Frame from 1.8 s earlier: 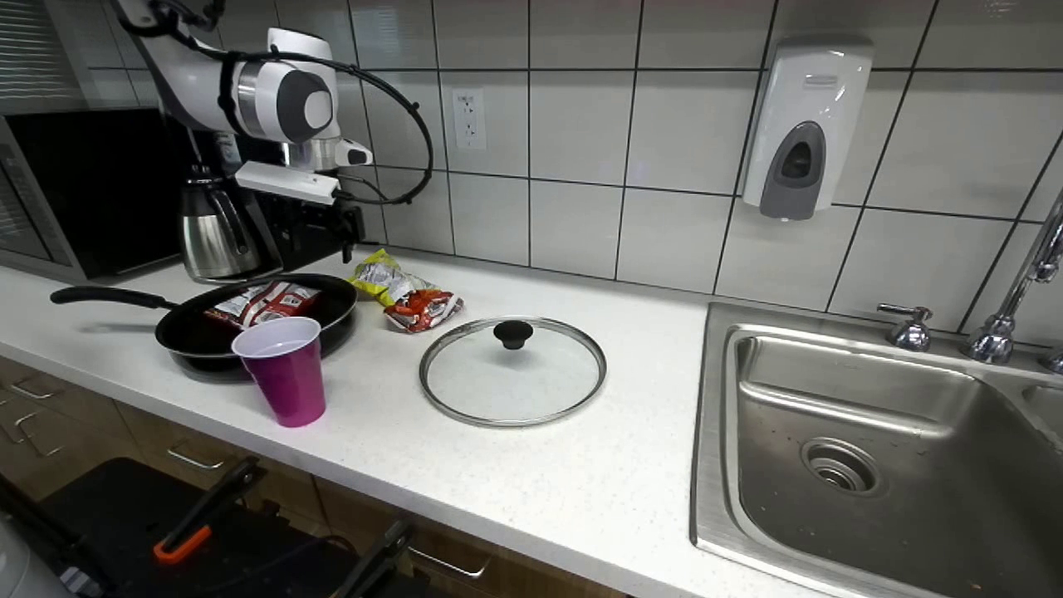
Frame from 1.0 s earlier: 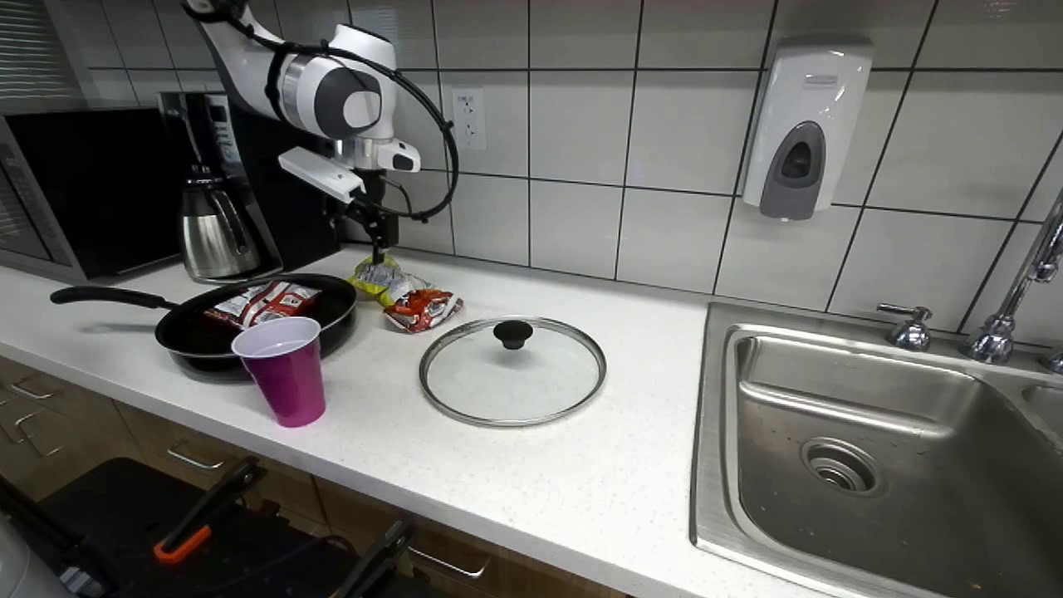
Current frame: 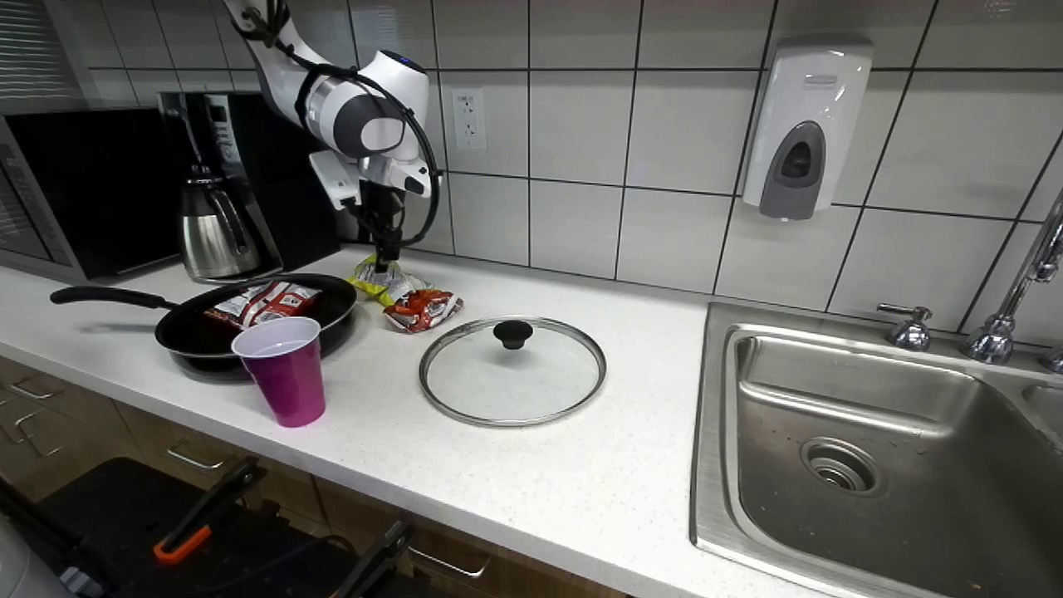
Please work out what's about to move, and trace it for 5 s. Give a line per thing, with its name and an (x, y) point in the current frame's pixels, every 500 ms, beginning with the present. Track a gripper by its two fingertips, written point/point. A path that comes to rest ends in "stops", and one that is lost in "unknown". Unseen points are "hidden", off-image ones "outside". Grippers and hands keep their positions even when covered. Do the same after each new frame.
yellow chip bag: (387, 279) (387, 280) (387, 281) (387, 281) (387, 281) (384, 276) (375, 260) (356, 253) (332, 256) (318, 264) (310, 276)
gripper: (382, 272)/(363, 245) (386, 278)/(370, 251) (385, 281)/(372, 254) (380, 277)/(375, 266) (377, 272)/(377, 272) (372, 266)/(372, 266) (362, 245)/(362, 244) (344, 232)/(343, 232) (317, 237)/(316, 237) (302, 257)/(302, 257) (296, 267)/(295, 267)

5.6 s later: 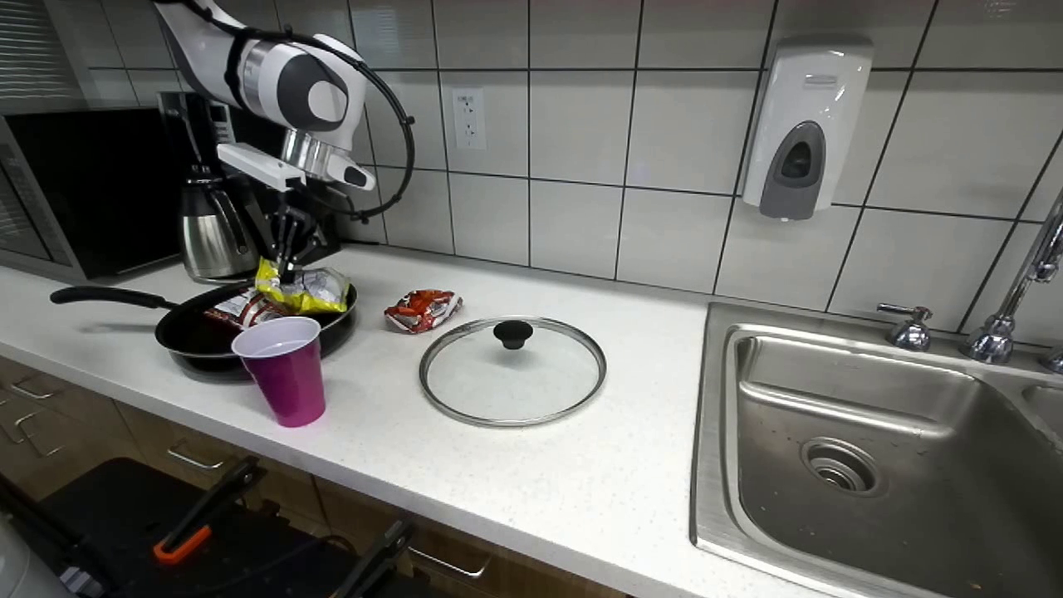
gripper: (286, 283)/(286, 283) (283, 302)/(283, 302) (295, 307)/(295, 307) (301, 304)/(301, 304) (312, 307)/(293, 295) (325, 297)/(290, 276) (356, 292)/(318, 275) (388, 292)/(345, 282) (407, 292)/(364, 284) (414, 301)/(372, 292) (409, 306)/(377, 299)

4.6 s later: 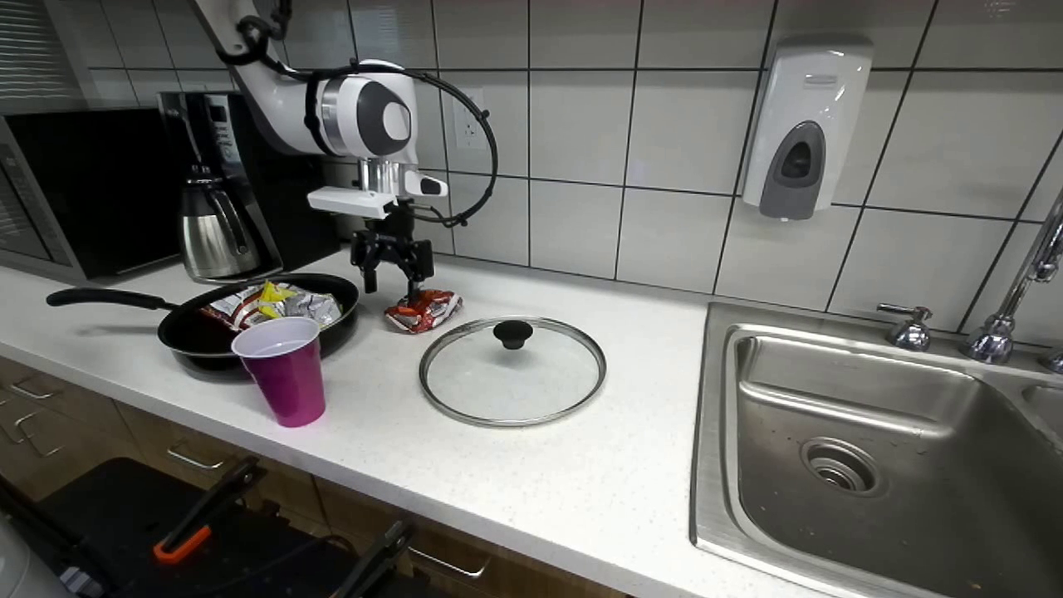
red-orange chip bag: (422, 309) (421, 309) (420, 309) (420, 307) (417, 291) (404, 269) (379, 248) (337, 244) (297, 247) (262, 255) (238, 271)
gripper: (414, 302)/(372, 294) (407, 307)/(380, 301) (396, 305)/(393, 305) (395, 303)/(395, 303) (395, 284)/(395, 284) (383, 260)/(383, 260) (356, 241)/(356, 241) (314, 237)/(313, 237) (266, 238)/(266, 238) (233, 245)/(232, 245) (206, 260)/(206, 260)

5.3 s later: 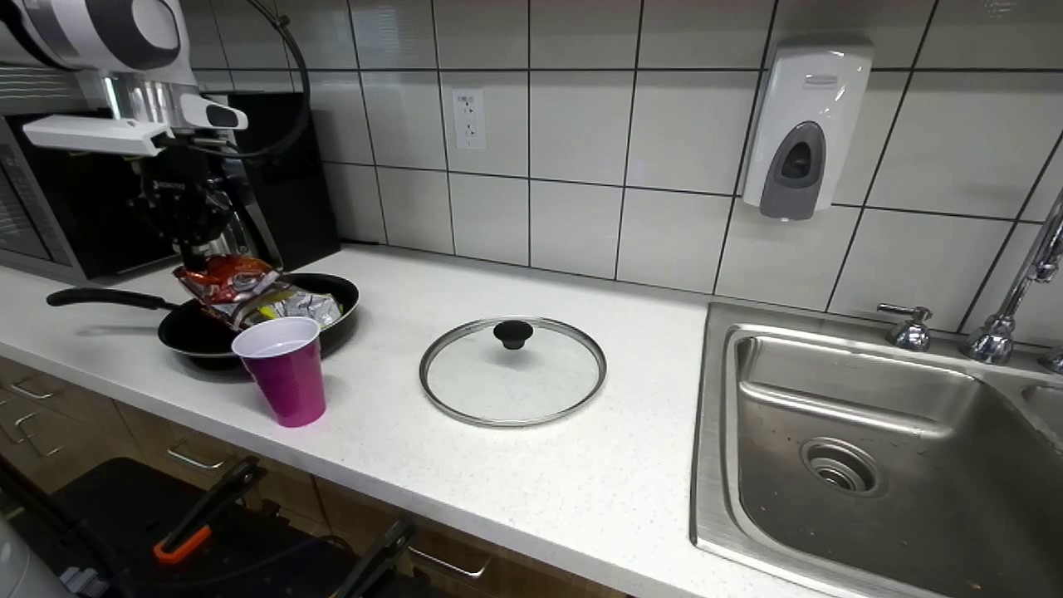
red-orange chip bag: (228, 281) (235, 293) (240, 304) (234, 312) (229, 320) (235, 322) (240, 325) (245, 323) (249, 319) (254, 315) (264, 312)
gripper: (199, 269)/(198, 269) (202, 290)/(201, 290) (218, 308)/(218, 308) (209, 314)/(209, 314) (204, 327)/(203, 327) (220, 337)/(220, 337) (224, 337)/(223, 337) (243, 335)/(208, 326) (262, 315)/(205, 300) (265, 309)/(209, 294) (276, 309)/(220, 297)

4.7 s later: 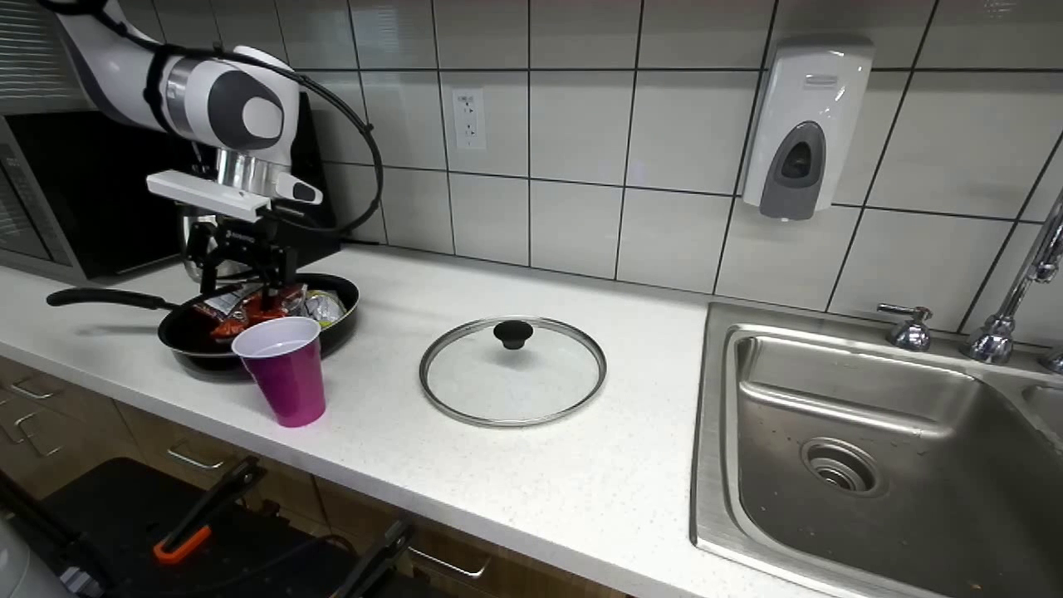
gripper: (266, 308)/(210, 294) (277, 309)/(222, 298) (276, 298)/(221, 289) (277, 286)/(222, 277) (296, 270)/(243, 261) (343, 260)/(296, 253) (396, 261)/(352, 253) (435, 262)/(393, 253) (466, 270)/(424, 258) (502, 288)/(461, 270) (529, 298)/(488, 279)

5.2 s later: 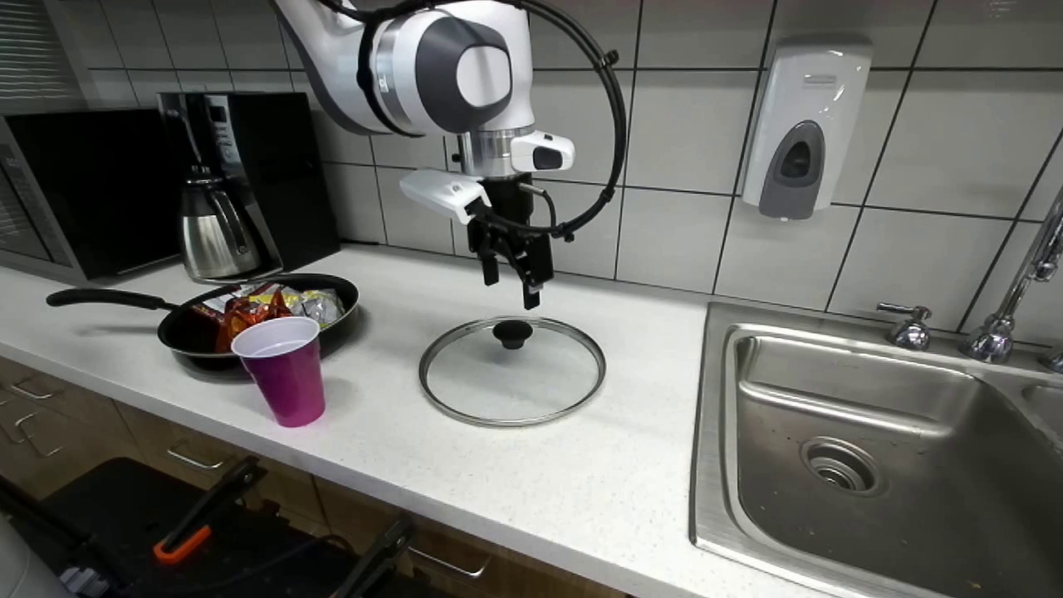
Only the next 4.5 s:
glass lid with black knob: (512, 370) (512, 370) (512, 370) (512, 370) (510, 369) (507, 359) (501, 334) (493, 308) (465, 290) (437, 273)
gripper: (533, 307)/(493, 287) (533, 331)/(493, 310) (530, 346)/(491, 325) (531, 348)/(496, 330) (526, 347)/(500, 334) (522, 338)/(496, 325) (517, 314)/(490, 303) (507, 287)/(480, 278) (481, 268)/(454, 262) (451, 250)/(424, 247)

